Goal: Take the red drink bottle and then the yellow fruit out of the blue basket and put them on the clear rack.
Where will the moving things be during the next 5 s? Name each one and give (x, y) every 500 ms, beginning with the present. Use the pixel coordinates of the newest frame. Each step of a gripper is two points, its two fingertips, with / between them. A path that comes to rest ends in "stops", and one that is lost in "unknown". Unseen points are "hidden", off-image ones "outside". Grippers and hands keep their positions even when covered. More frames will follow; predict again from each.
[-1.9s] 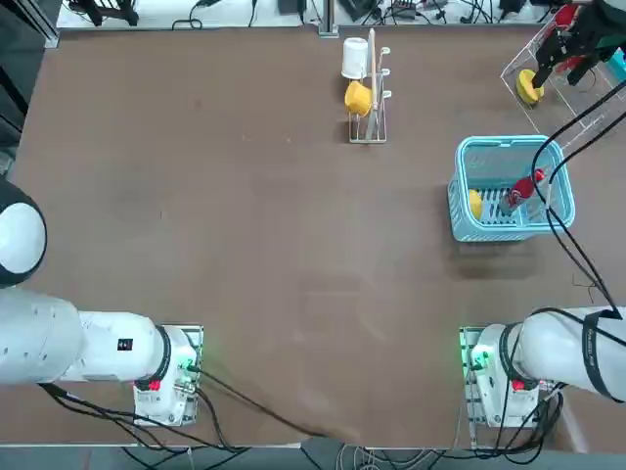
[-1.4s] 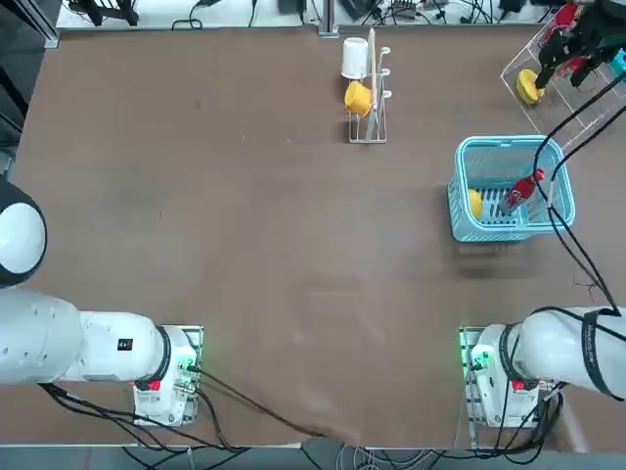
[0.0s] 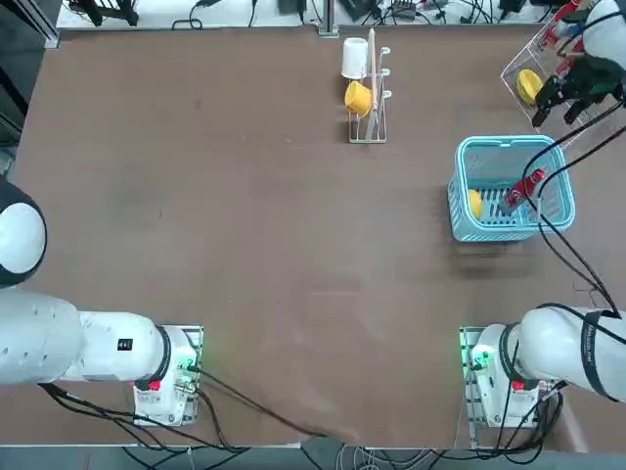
red drink bottle: (521, 191) (521, 191) (521, 191) (521, 191) (521, 191) (521, 191) (521, 191) (521, 191) (521, 191) (531, 180) (544, 166)
right gripper: (535, 124)/(568, 121) (533, 145)/(563, 142) (531, 154)/(559, 152) (529, 164)/(554, 162) (526, 173)/(550, 171) (526, 176)/(548, 174) (525, 178)/(546, 177) (527, 179)/(544, 178) (528, 180)/(543, 179) (538, 168)/(553, 167) (552, 151)/(566, 150)

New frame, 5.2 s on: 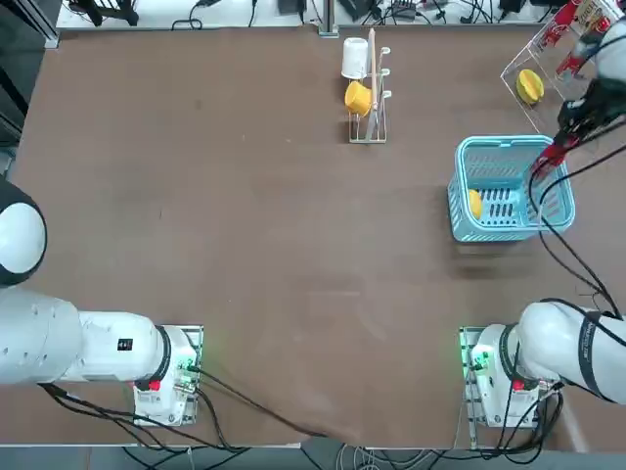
red drink bottle: (551, 159) (574, 119) (590, 91) (601, 83) (612, 81) (622, 78) (613, 76) (609, 82) (608, 84) (607, 87) (606, 89)
right gripper: (559, 143)/(573, 142) (584, 99)/(598, 98) (603, 67)/(617, 67) outside outside outside outside outside outside outside outside

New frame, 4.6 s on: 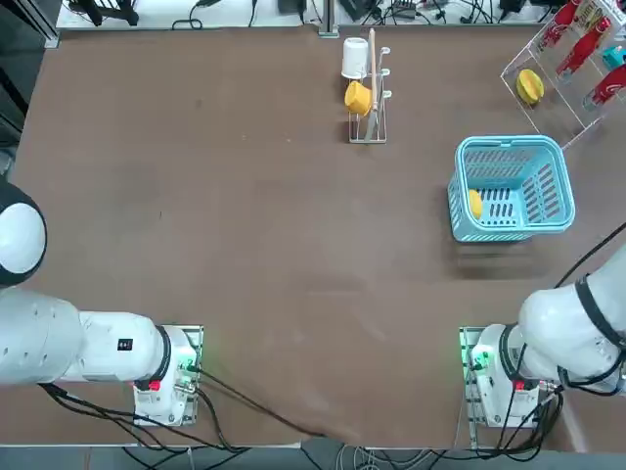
right gripper: outside outside outside outside outside outside (604, 54)/(624, 54) (570, 69)/(597, 70) (536, 83)/(567, 86) (516, 109)/(545, 110) (495, 134)/(523, 134)

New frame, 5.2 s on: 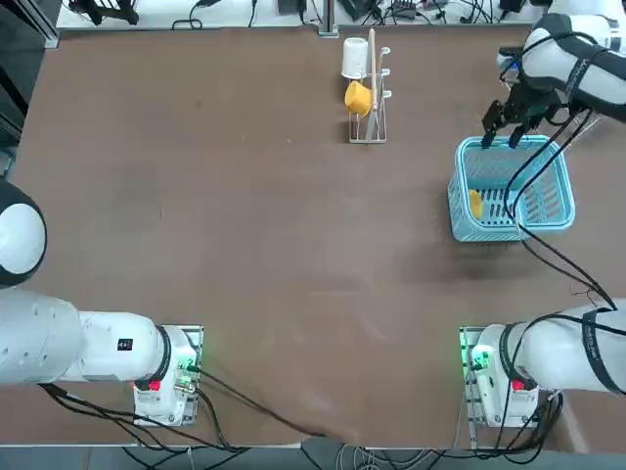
right gripper: (485, 147)/(513, 146) (480, 163)/(507, 161) (475, 176)/(501, 173) (473, 184)/(497, 181) (471, 192)/(494, 189) (471, 197)/(492, 194) (471, 201)/(491, 199) (471, 205)/(491, 204) (471, 206)/(490, 205) stops

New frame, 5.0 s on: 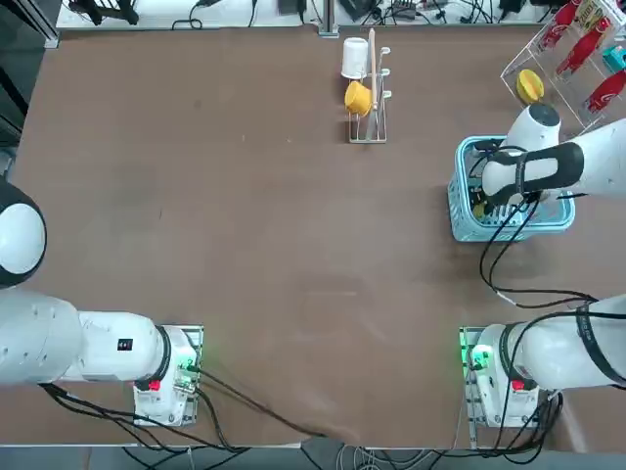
yellow fruit: (477, 206) (477, 205) (477, 204) (477, 202) (477, 201) (478, 197) (480, 196) (490, 193) (525, 162) (550, 135) (574, 108)
right gripper: (472, 209)/(488, 209) (472, 207)/(488, 208) (472, 206)/(488, 207) (472, 204)/(488, 205) (472, 203)/(488, 204) (471, 197)/(488, 198) (471, 195)/(490, 195) (478, 195)/(502, 191) (511, 165)/(537, 162) (534, 138)/(562, 137) (558, 111)/(587, 112)

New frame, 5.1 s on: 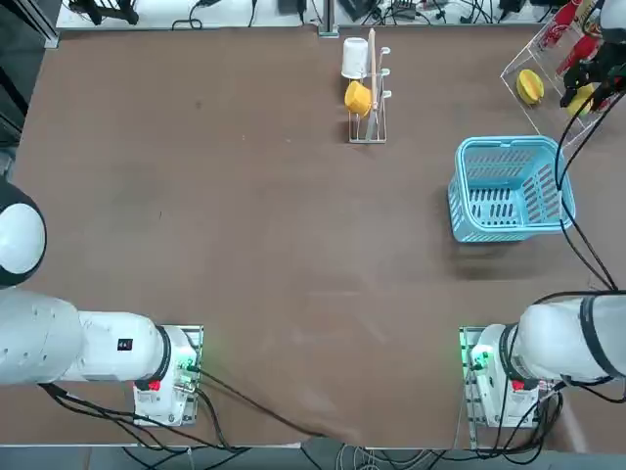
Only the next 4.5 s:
yellow fruit: (580, 101) (578, 108) (568, 111) (566, 114) (563, 115) (562, 116) (561, 116) (559, 118) stops
right gripper: (564, 104)/(594, 106) (562, 111)/(590, 115) (553, 115)/(580, 117) (552, 117)/(578, 118) (549, 119)/(575, 119) (548, 119)/(573, 119) (547, 121)/(572, 120) (546, 123)/(570, 121) stops

